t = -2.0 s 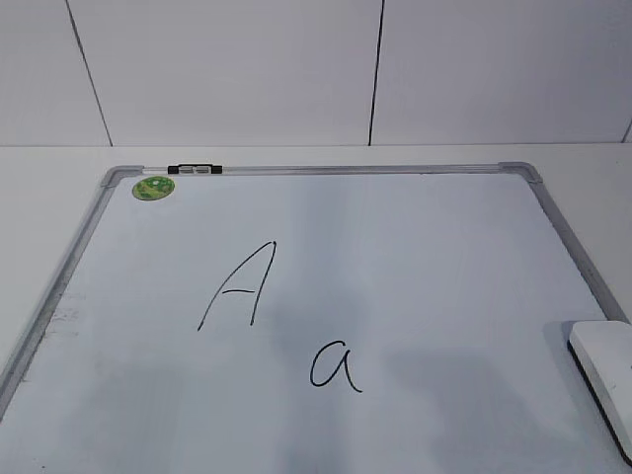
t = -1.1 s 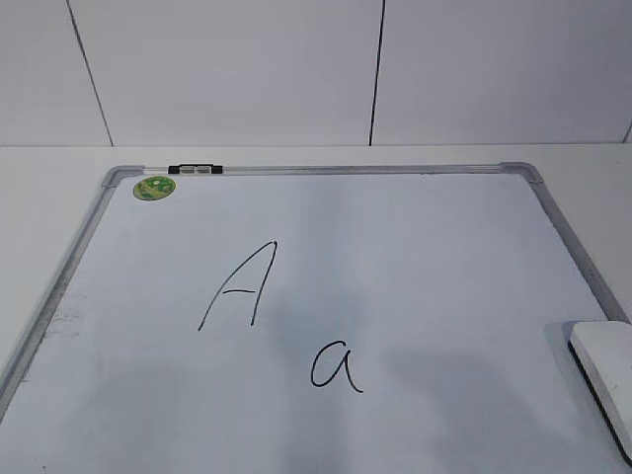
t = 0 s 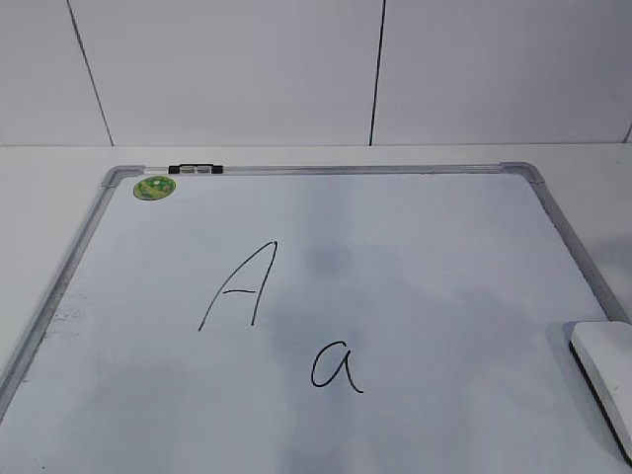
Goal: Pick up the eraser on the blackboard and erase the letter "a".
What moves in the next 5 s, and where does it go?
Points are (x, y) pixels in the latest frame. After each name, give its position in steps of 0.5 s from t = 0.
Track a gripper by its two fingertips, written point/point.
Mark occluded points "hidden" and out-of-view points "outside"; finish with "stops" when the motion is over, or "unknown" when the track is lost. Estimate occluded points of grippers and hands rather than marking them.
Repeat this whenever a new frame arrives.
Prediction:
robot's right gripper: outside outside outside outside outside outside (615, 401)/outside (612, 404)/outside (610, 400)/outside stops

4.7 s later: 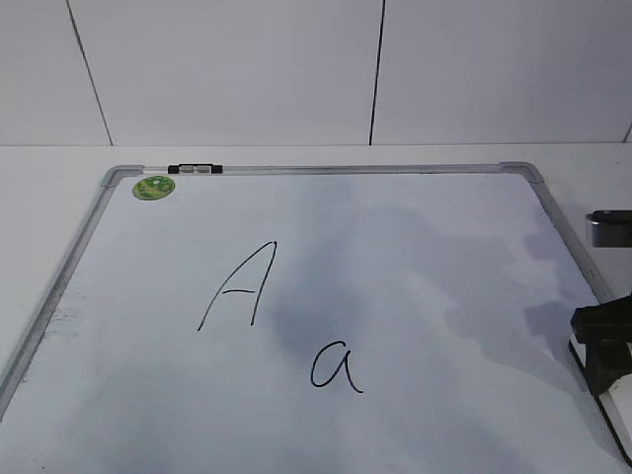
white board eraser: (628, 387) (628, 387) (628, 387) (628, 387) (628, 387) (629, 375) (630, 353) (630, 330) (588, 274) (509, 243) (431, 255)
robot's right gripper: (608, 399)/outside (611, 398)/outside (612, 398)/outside (608, 406)/outside (607, 410)/outside (607, 411)/outside (606, 397)/outside (620, 354)/outside (552, 274)/(621, 264) (472, 243)/(531, 229) (391, 254)/(445, 234)

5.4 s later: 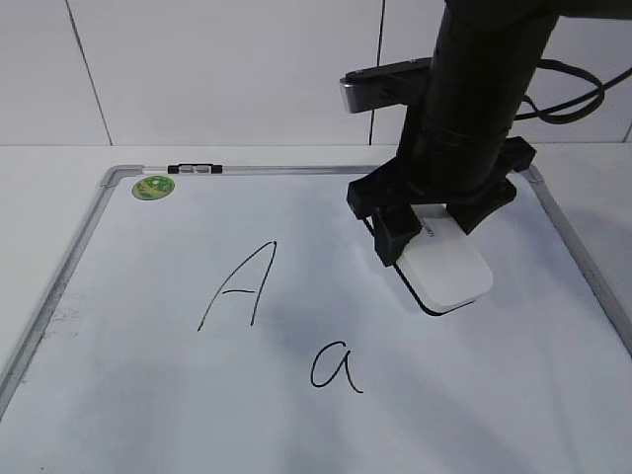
white board eraser: (430, 256) (430, 256) (430, 256) (430, 256) (428, 257) (424, 259) (424, 260) (424, 260) (424, 260) (424, 260) (415, 277)
robot's left gripper: outside outside outside outside (19, 203)/(49, 199) (53, 217)/(79, 214) (69, 262)/(93, 259) (77, 270)/(100, 267) (78, 270)/(101, 267) (85, 269)/(99, 267) (93, 267)/(95, 267)

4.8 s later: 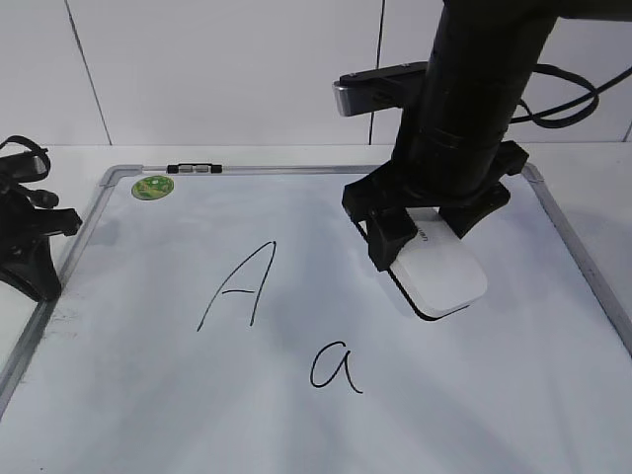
white board eraser: (424, 260) (406, 296) (388, 333) (378, 357) (373, 367) (347, 398) (350, 394) (373, 364) (394, 250) (434, 156) (518, 150)
robot's right gripper: (384, 260)/(436, 239) (368, 295)/(418, 270) (344, 351)/(391, 318) (346, 378)/(392, 344) (342, 381)/(388, 347) (305, 428)/(350, 380) (311, 419)/(357, 374) (348, 374)/(394, 342) (339, 255)/(389, 231) (393, 149)/(451, 127) (496, 123)/(561, 106)

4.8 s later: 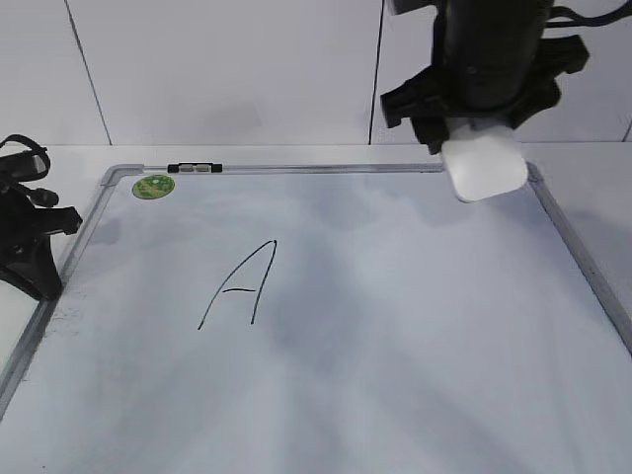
white board eraser: (477, 147) (562, 152) (599, 178) (574, 226) (573, 251) (580, 266) (576, 274) stops
robot's left gripper: (96, 266)/(99, 265) (97, 265)/(100, 265) (98, 264)/(101, 264) (98, 264)/(102, 263) (99, 263)/(103, 263) (100, 263)/(104, 262) (100, 263)/(104, 262) (100, 262)/(104, 262) (102, 262)/(106, 261) (102, 262)/(106, 261) (101, 261)/(113, 258)
robot's right gripper: (436, 142)/(495, 122) (539, 136)/(606, 124) (574, 164)/outside (537, 226)/(593, 225) (541, 266)/(596, 264) (550, 268)/(606, 265) (544, 278)/(599, 276) (545, 280)/(599, 278) (544, 279)/(600, 278) (539, 279)/(606, 278) (534, 223)/(601, 223)

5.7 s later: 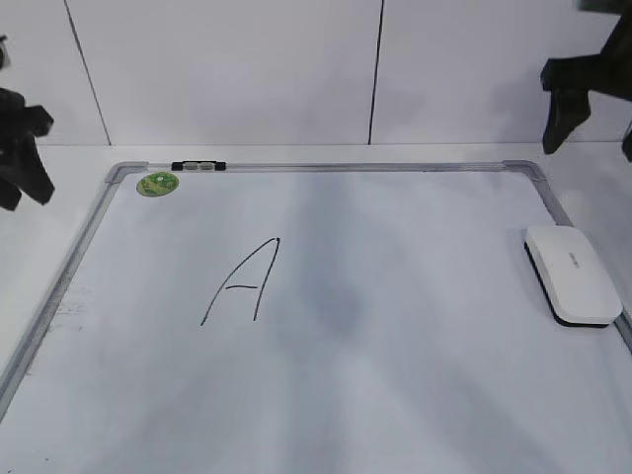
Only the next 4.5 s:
robot's left gripper: (76, 176)/(107, 171) (18, 65)/(55, 59) outside outside outside outside outside outside stops
robot's right gripper: (549, 153)/(623, 157) outside outside outside outside outside outside outside outside outside

